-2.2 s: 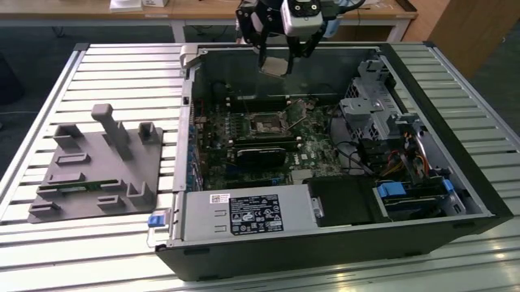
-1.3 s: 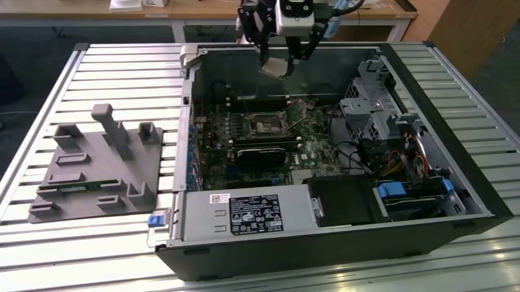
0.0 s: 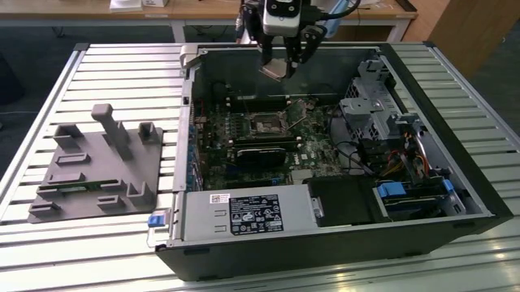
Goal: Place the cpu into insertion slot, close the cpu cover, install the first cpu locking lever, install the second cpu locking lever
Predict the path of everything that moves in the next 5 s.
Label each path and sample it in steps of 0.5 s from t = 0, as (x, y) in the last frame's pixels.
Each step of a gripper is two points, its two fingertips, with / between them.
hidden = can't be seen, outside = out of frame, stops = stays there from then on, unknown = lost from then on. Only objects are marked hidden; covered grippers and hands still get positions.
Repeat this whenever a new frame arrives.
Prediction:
silver CPU chip: (275, 69) (275, 69) (275, 71) (276, 71) (276, 72) (275, 74) (275, 76) (275, 78) (275, 80) (274, 83) (273, 86)
gripper: (288, 83)/(268, 73) (287, 84)/(269, 73) (287, 86)/(270, 74) (287, 88)/(271, 74) (286, 89)/(272, 75) (285, 91)/(273, 76) (284, 92)/(274, 77) (283, 94)/(275, 79) (283, 97)/(275, 82) (282, 100)/(275, 85) (281, 103)/(275, 88)

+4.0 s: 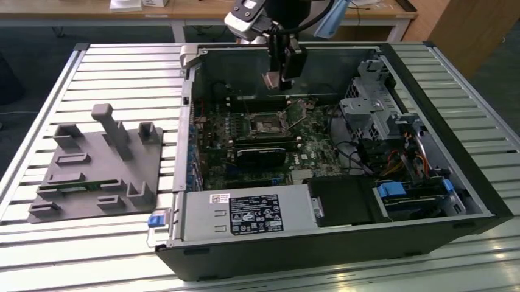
silver CPU chip: (275, 80) (274, 83) (273, 86) (273, 88) (272, 91) (272, 93) (271, 96) (271, 97) (270, 99) stops
gripper: (283, 97)/(275, 82) (282, 100)/(275, 85) (281, 103)/(275, 88) (280, 105)/(274, 90) (279, 107)/(274, 92) (278, 110)/(273, 95) (277, 111)/(273, 97) (276, 113)/(272, 98) (275, 115)/(271, 100) stops

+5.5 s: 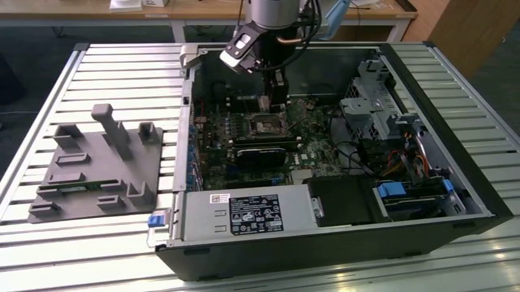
silver CPU chip: (269, 103) (269, 105) (268, 107) (268, 109) (268, 112) (268, 113) (268, 114) (268, 116) (268, 118) stops
gripper: (273, 118)/(270, 104) (273, 120)/(269, 106) (272, 122)/(268, 108) (272, 124)/(268, 110) (271, 127)/(268, 113) (271, 128)/(268, 114) (271, 129)/(268, 115) (271, 130)/(268, 116) (271, 132)/(268, 118) stops

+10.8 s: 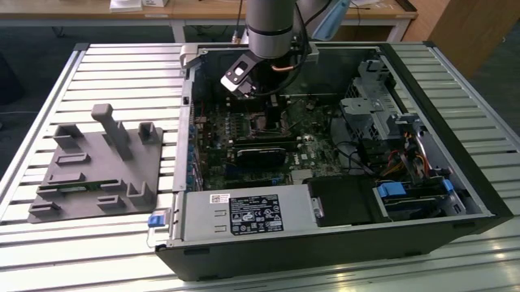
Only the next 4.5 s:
gripper: (270, 133)/(267, 116) (270, 132)/(267, 118) (270, 131)/(268, 122) (269, 127)/(269, 126) (269, 126)/(269, 126) (269, 126)/(269, 126) (269, 126)/(269, 126) (269, 125)/(269, 125) (269, 122)/(269, 122) (269, 119)/(269, 119)

